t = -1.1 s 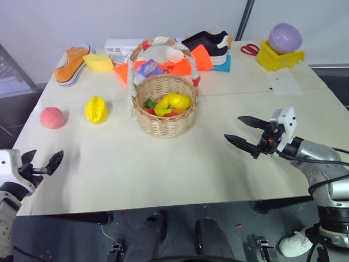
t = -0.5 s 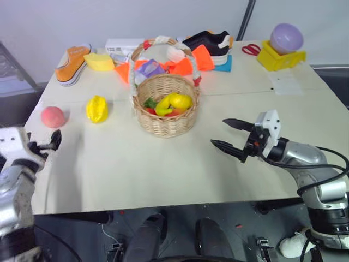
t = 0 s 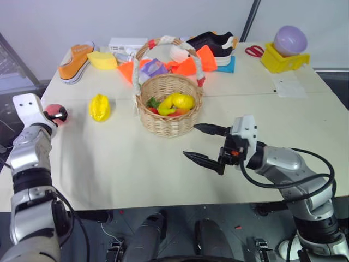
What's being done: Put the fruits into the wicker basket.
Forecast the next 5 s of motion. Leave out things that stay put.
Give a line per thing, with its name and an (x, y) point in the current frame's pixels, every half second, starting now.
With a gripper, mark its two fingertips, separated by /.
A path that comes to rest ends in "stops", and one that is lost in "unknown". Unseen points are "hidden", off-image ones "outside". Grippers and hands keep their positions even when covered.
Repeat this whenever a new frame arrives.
pink peach: (53, 117) (53, 117) (85, 107) (123, 98) (162, 89) (163, 89) (158, 89) (158, 89) (158, 89) (158, 89) (170, 88)
yellow starfruit: (98, 109) (98, 109) (98, 109) (98, 109) (98, 109) (98, 109) (96, 108) (98, 104) (149, 91) (152, 95) (165, 97)
wicker basket: (166, 97) (166, 97) (166, 97) (166, 97) (166, 97) (166, 97) (166, 97) (166, 97) (166, 97) (166, 97) (177, 96)
left gripper: (41, 110)/(64, 110) (45, 112)/(61, 110) (75, 103)/(91, 106) (113, 90)/(130, 99) (151, 77)/(169, 92) (92, 90)/(113, 97) (86, 101)/(105, 103) (89, 100)/(103, 103) (141, 81)/(152, 91) (145, 96)/(156, 109) (149, 105)/(162, 122)
right gripper: (193, 126)/(183, 152) (193, 129)/(181, 154) (194, 125)/(182, 150) (196, 120)/(184, 145) (198, 116)/(185, 140) (195, 116)/(182, 142) (188, 116)/(176, 143) (189, 119)/(176, 147) (189, 114)/(177, 142) (190, 98)/(177, 112) (204, 85)/(190, 89)

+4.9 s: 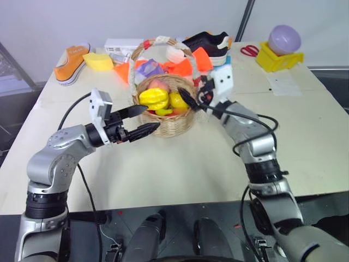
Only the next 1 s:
pink peach: (158, 89) (219, 86) (280, 83)
yellow starfruit: (154, 99) (210, 91) (267, 82)
wicker basket: (166, 97) (222, 93) (279, 89)
left gripper: (148, 107)/(160, 124) (156, 98)/(170, 116) (164, 88)/(179, 108)
right gripper: (192, 85)/(178, 88) (250, 89)/(238, 95) (308, 93)/(298, 102)

